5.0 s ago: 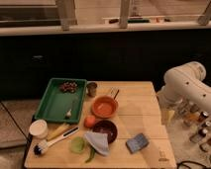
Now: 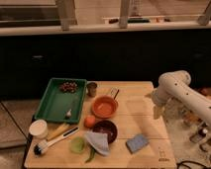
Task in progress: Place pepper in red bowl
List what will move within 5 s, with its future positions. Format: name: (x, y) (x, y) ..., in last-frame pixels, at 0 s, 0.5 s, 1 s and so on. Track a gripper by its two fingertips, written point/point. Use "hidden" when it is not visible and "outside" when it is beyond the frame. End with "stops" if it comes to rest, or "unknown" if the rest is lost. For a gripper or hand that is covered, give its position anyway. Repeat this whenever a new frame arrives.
robot's right gripper: (155, 119)/(147, 99) (155, 118)/(146, 98) (155, 117)/(145, 98) (154, 117)/(144, 99) (155, 118)/(143, 100) (155, 118)/(142, 101) (155, 118)/(142, 101) (155, 119)/(141, 102) (155, 119)/(141, 103) (156, 120)/(141, 105) (156, 121)/(141, 106)

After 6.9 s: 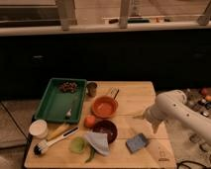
light blue cloth: (98, 142) (98, 142) (98, 142) (99, 142) (98, 142) (98, 141) (98, 141) (99, 139) (99, 137) (100, 135) (99, 135)
dark maroon bowl: (105, 132) (105, 132) (105, 132) (105, 132) (105, 132) (105, 131) (105, 131) (106, 130) (106, 129) stops
robot's right gripper: (154, 133)/(134, 120) (146, 138)/(124, 126) (137, 146)/(114, 135) (128, 153)/(104, 143) (125, 157)/(100, 148) (120, 160)/(94, 152) (118, 161)/(93, 151) (117, 161)/(94, 150) (116, 157)/(94, 146) (116, 155)/(93, 145) (114, 157)/(91, 147)

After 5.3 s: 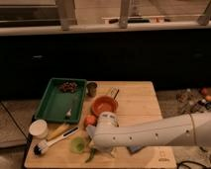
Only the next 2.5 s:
green pepper: (92, 150) (92, 150) (92, 150) (90, 150) (86, 152) (86, 153)
light blue cloth: (99, 135) (100, 135) (101, 134) (102, 133) stops
robot's right gripper: (114, 158)/(90, 148) (113, 156)/(90, 146) (107, 153)/(95, 147) (103, 150)/(102, 149) stops

